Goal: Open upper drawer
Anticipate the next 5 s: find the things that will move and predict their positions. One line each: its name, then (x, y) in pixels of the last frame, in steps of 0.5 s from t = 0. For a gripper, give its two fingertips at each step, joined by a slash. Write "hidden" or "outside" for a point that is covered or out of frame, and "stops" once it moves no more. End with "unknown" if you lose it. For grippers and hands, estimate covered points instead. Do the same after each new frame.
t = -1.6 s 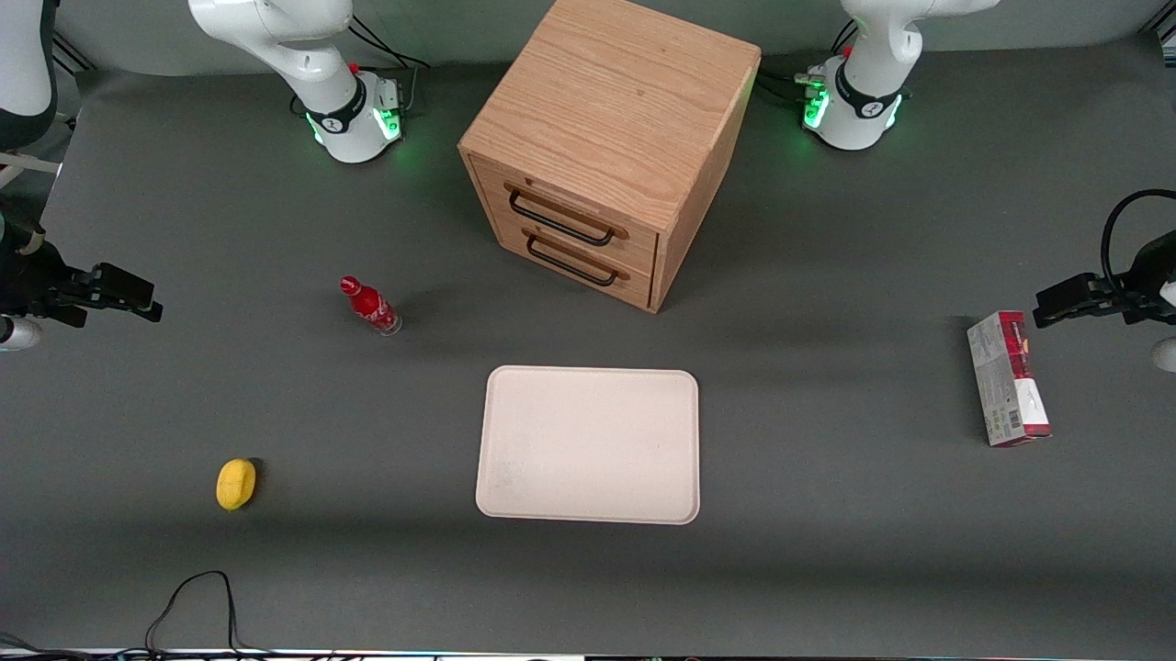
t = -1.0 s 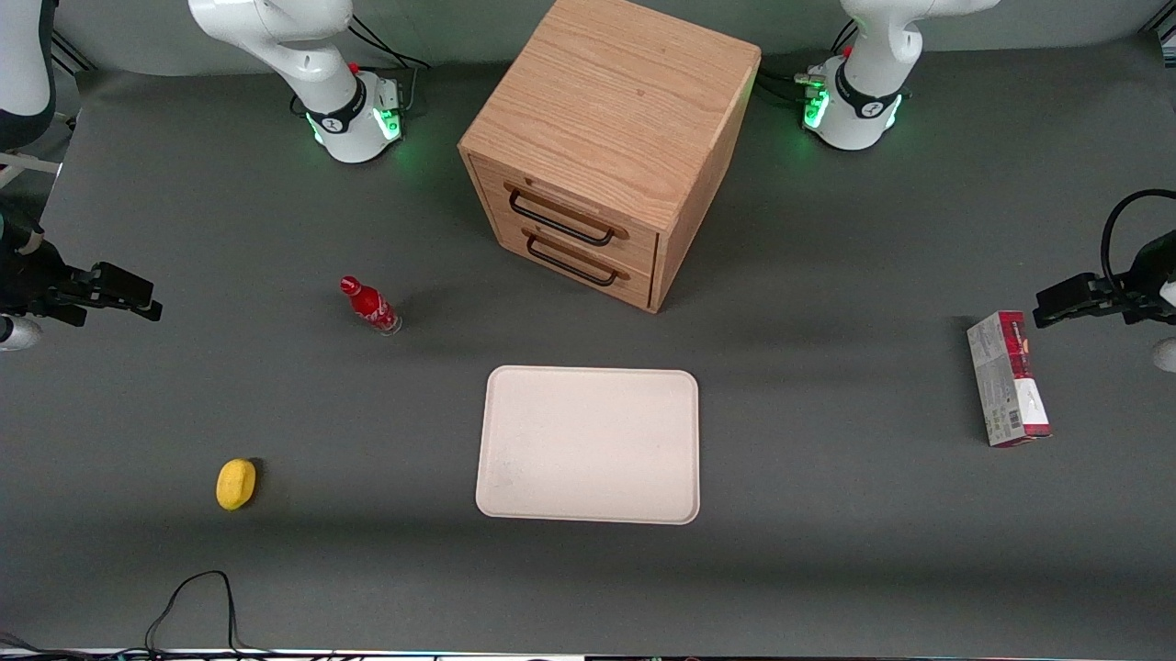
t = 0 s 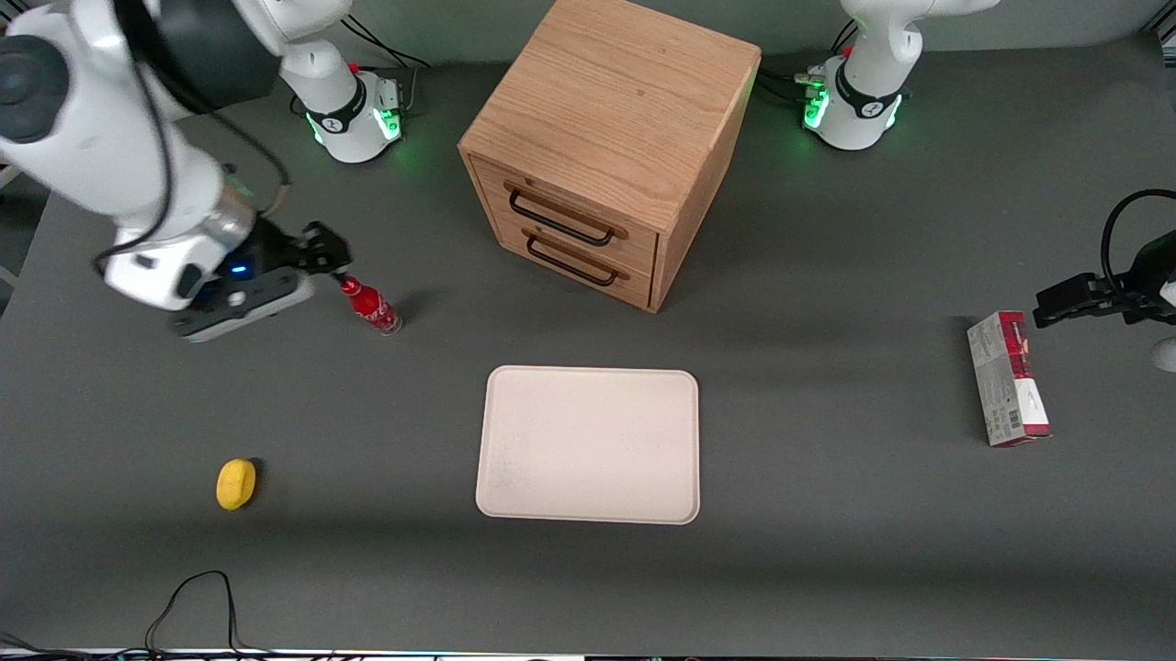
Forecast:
gripper: (276, 309)/(343, 281) (441, 265)/(494, 224) (507, 233)/(549, 186) (514, 235)/(546, 181) (522, 264)/(552, 212) (525, 272)/(555, 223) (528, 275)/(554, 224) (531, 276)/(554, 224) (534, 276)/(556, 224) (535, 279)/(556, 227) (539, 289)/(557, 236)

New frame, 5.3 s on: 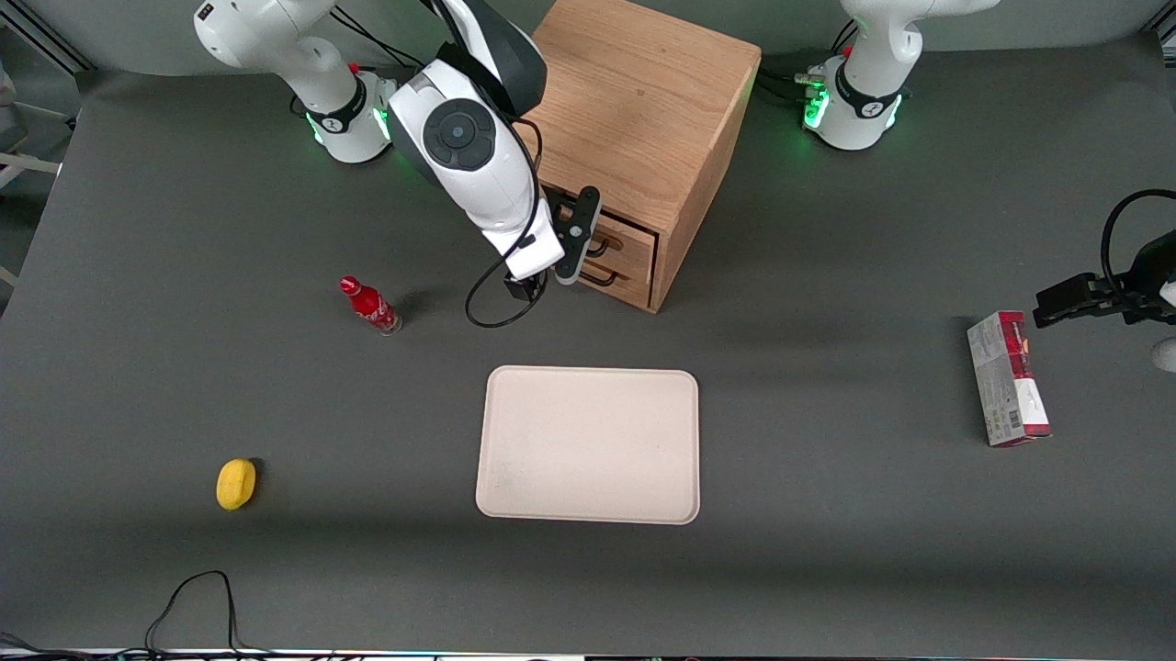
wooden upper drawer with black handle: (592, 162) (592, 162) (592, 162) (590, 166) (579, 185) (567, 206) (555, 228) (542, 249) (531, 268) (526, 278) (526, 279)
gripper: (539, 289)/(557, 236) (540, 283)/(558, 230) (541, 281)/(557, 227) (534, 297)/(552, 243) (520, 321)/(541, 268) (503, 349)/(530, 297) (483, 373)/(513, 321) (462, 396)/(496, 346) (446, 414)/(482, 365) (432, 427)/(469, 378) (425, 426)/(464, 375)

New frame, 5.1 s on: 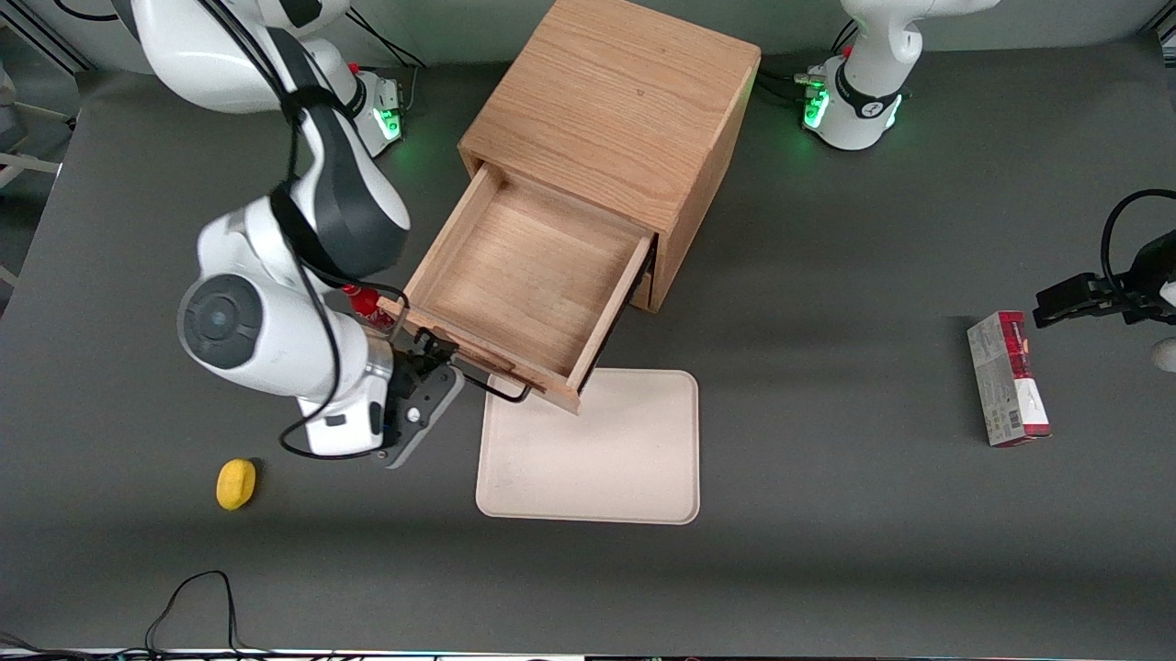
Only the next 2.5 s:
gripper: (410, 423)/(452, 370) (304, 393)/(360, 340) (185, 365)/(256, 333) (121, 331)/(190, 316) (96, 324)/(166, 316) (89, 323)/(160, 316)

